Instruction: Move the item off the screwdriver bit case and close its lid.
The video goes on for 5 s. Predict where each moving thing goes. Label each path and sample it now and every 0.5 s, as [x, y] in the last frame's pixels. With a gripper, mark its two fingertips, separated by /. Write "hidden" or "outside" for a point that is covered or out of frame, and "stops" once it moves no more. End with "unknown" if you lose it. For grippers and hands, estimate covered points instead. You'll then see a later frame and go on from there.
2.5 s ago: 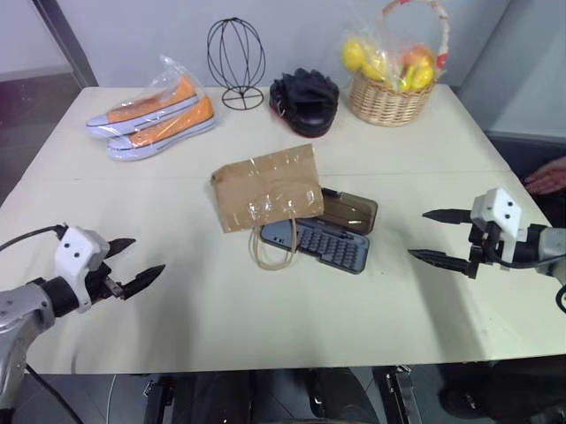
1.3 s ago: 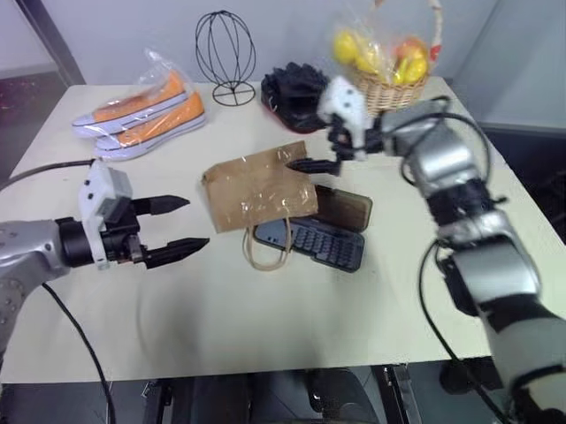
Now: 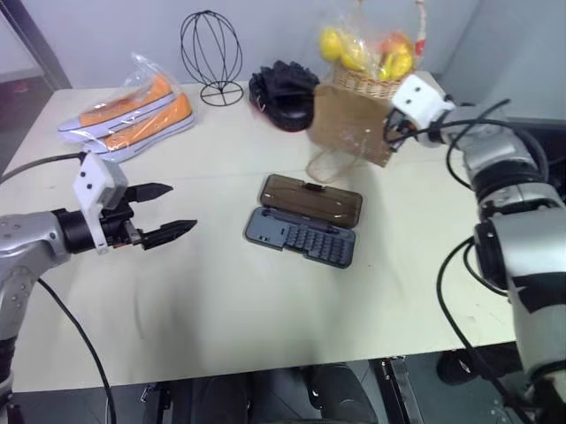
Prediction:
brown paper bag: [353, 125] [376, 141] [390, 150] stops
screwdriver bit case with tinted lid: [310, 223] [310, 223] [310, 223] [310, 223] [307, 226] [292, 244] [283, 277] stops
left gripper: [173, 188]/[197, 222] [190, 192]/[210, 226] [213, 195]/[227, 231] [244, 201]/[250, 239] [238, 206]/[243, 246] [218, 205]/[224, 246] [214, 261]/[209, 311] [219, 261]/[218, 304] [236, 295]/[238, 315] [247, 303]/[247, 307] [249, 304]/[249, 307]
right gripper: [368, 129]/[368, 132] [394, 127]/[392, 139] [419, 119]/[398, 143] [365, 172]/[346, 196] [336, 198]/[335, 204] [328, 209]/[328, 213] [307, 229]/[308, 231] [305, 220]/[312, 239] [308, 211]/[314, 245] [307, 218]/[310, 245] [309, 231]/[310, 235]

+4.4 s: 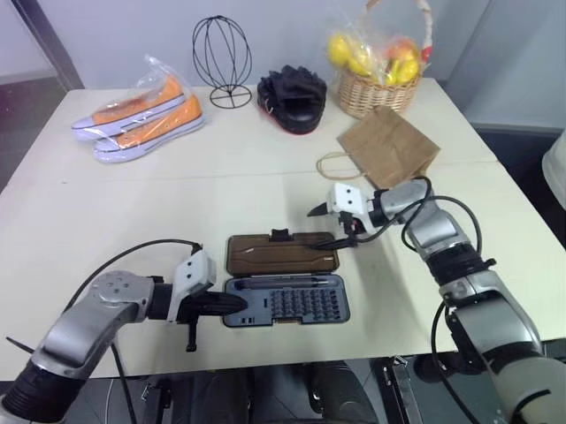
left gripper: [247, 303]/[247, 307] [249, 304]/[249, 307] [249, 306]/[249, 309] [249, 307]/[249, 310] [246, 304]/[246, 308] [217, 220]/[218, 224] [221, 233]/[224, 250] [242, 277]/[244, 304] [246, 280]/[249, 310] [247, 293]/[248, 306] [247, 299]/[248, 303]
right gripper: [307, 216]/[310, 246] [308, 228]/[310, 237] [309, 226]/[310, 229] [312, 221]/[313, 224] [317, 219]/[318, 222] [318, 219]/[319, 223] [322, 200]/[319, 220] [317, 204]/[313, 233] [315, 222]/[313, 231] stops

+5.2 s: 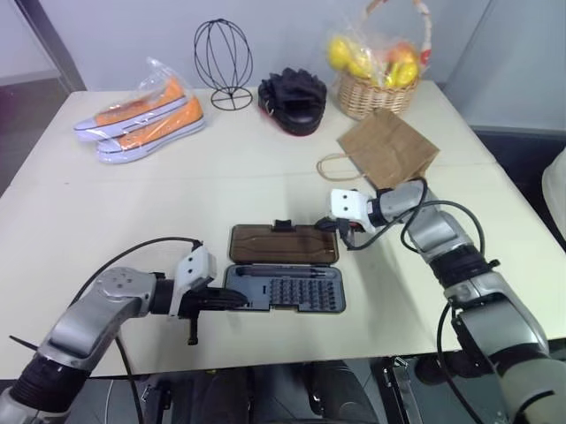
screwdriver bit case with tinted lid: [286, 269] [287, 265] [288, 264] [289, 264] [290, 264] [290, 264] [291, 267] [293, 278] [293, 286] [294, 283] [296, 281]
left gripper: [248, 299]/[248, 303] [250, 298]/[250, 302] [241, 265]/[241, 269] [225, 212]/[225, 215] [225, 201]/[226, 204] [253, 226]/[253, 229] [262, 230]/[262, 232] [274, 238]/[274, 241] [273, 208]/[273, 211] [283, 229]/[282, 232] [293, 249]/[291, 252]
right gripper: [315, 224]/[315, 228] [320, 218]/[321, 222] [323, 217]/[324, 221] [324, 217]/[325, 221] [325, 217]/[326, 221] [326, 211]/[325, 221] [342, 199]/[335, 238] [375, 256]/[366, 296] [342, 311]/[340, 322] [319, 310]/[317, 318] [296, 309]/[295, 314]

